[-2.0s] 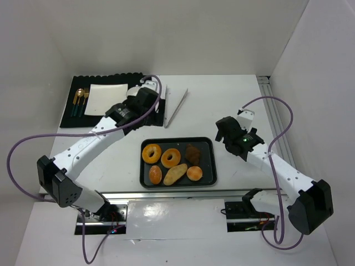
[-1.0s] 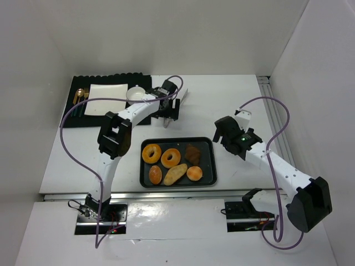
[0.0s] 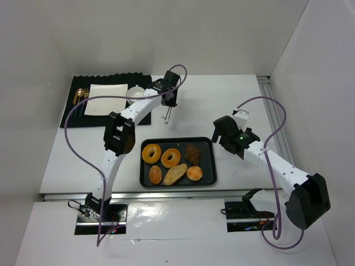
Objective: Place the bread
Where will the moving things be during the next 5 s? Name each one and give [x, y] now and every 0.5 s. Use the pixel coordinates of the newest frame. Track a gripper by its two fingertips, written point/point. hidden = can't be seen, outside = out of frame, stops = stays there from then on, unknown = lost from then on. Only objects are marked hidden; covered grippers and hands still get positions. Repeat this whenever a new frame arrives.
metal tongs: [172, 100] [171, 120] [172, 131] [184, 151] [185, 156] [188, 157] [188, 155] [185, 147] [131, 108] [104, 92] [112, 91]
dark brown croissant: [192, 154] [192, 154] [192, 154] [193, 155] [193, 155] [193, 155] [193, 154] [190, 148] [134, 97] [106, 87] [113, 92]
robot's left gripper: [170, 105]/[173, 105] [166, 116]/[173, 117] [164, 134]/[176, 137] [174, 153]/[187, 155] [177, 162]/[190, 163] [178, 163]/[191, 164] [179, 164]/[193, 166] [180, 157]/[190, 159] [112, 108]/[121, 104] [103, 100]/[110, 96] [104, 100]/[115, 95]

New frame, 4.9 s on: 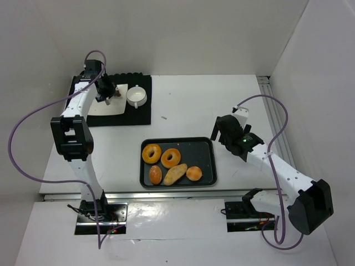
metal tongs: [112, 92] [112, 89] [144, 113] [156, 160] [156, 178] [157, 179] [158, 169] [122, 118] [94, 107] [102, 102] [107, 96]
long golden bread loaf: [175, 174] [175, 174] [175, 174] [175, 174] [175, 174] [176, 172] [179, 162] [138, 103] hidden hidden [100, 99]
robot's left gripper: [105, 99]/[114, 95] [103, 97]/[114, 92] [139, 116]/[148, 118] [151, 162]/[160, 168] [147, 174]/[158, 181] [150, 177]/[159, 184] [156, 170]/[162, 174] [114, 120]/[121, 118] [94, 117]/[99, 113] [100, 111]/[108, 105] [103, 104]/[112, 99]

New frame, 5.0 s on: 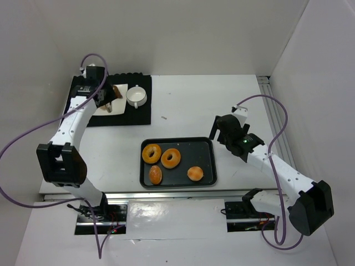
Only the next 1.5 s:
metal tongs: [107, 96] [165, 96] [171, 102] [173, 105]
robot's left gripper: [105, 102]/[114, 97] [161, 100]/[169, 100] [163, 105]/[176, 105] [158, 96]/[173, 96]

